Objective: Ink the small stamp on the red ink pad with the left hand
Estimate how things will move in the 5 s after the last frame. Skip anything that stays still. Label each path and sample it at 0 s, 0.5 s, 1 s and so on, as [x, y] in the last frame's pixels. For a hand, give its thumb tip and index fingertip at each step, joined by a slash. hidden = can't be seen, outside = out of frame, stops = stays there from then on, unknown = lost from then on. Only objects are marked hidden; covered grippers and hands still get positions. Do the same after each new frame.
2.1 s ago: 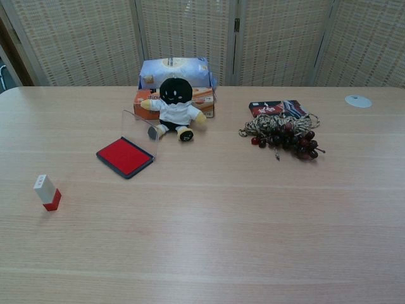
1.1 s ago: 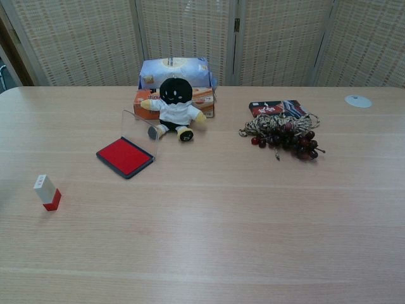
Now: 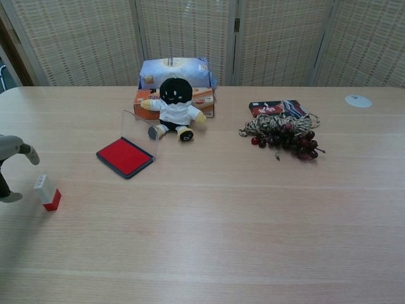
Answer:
small white stamp with red base: [47, 193] [47, 193] [47, 193] [47, 193] [48, 193] [48, 191] [49, 181] [65, 156] [90, 148] [110, 147] [124, 147]
left robot hand: [21, 196]/[37, 163] [31, 198]/[43, 166] [34, 199]/[43, 173] [41, 198]/[49, 173] [42, 197]/[49, 177] [44, 195]/[48, 177] [46, 184]/[49, 167] [61, 158]/[65, 143] [88, 149]/[92, 133] [108, 148]/[112, 133] [123, 148]/[126, 133]

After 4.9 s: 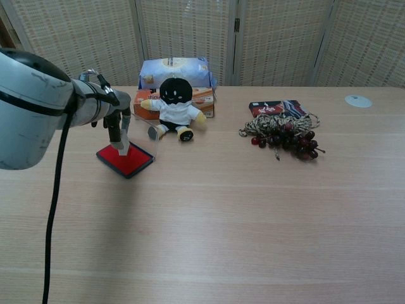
small white stamp with red base: [123, 146] [126, 149] [121, 153] [120, 154] [118, 149] [82, 149] [76, 159] [77, 169] [80, 170] [84, 168] [84, 168]
left robot hand: [122, 147]/[125, 132] [125, 151]/[128, 136] [121, 154]/[124, 138] [119, 156]/[123, 141] [116, 149]/[120, 135] [78, 150]/[82, 135] [71, 161]/[75, 146] [72, 170]/[77, 156] [76, 171]/[81, 157] [72, 168]/[86, 137] outside

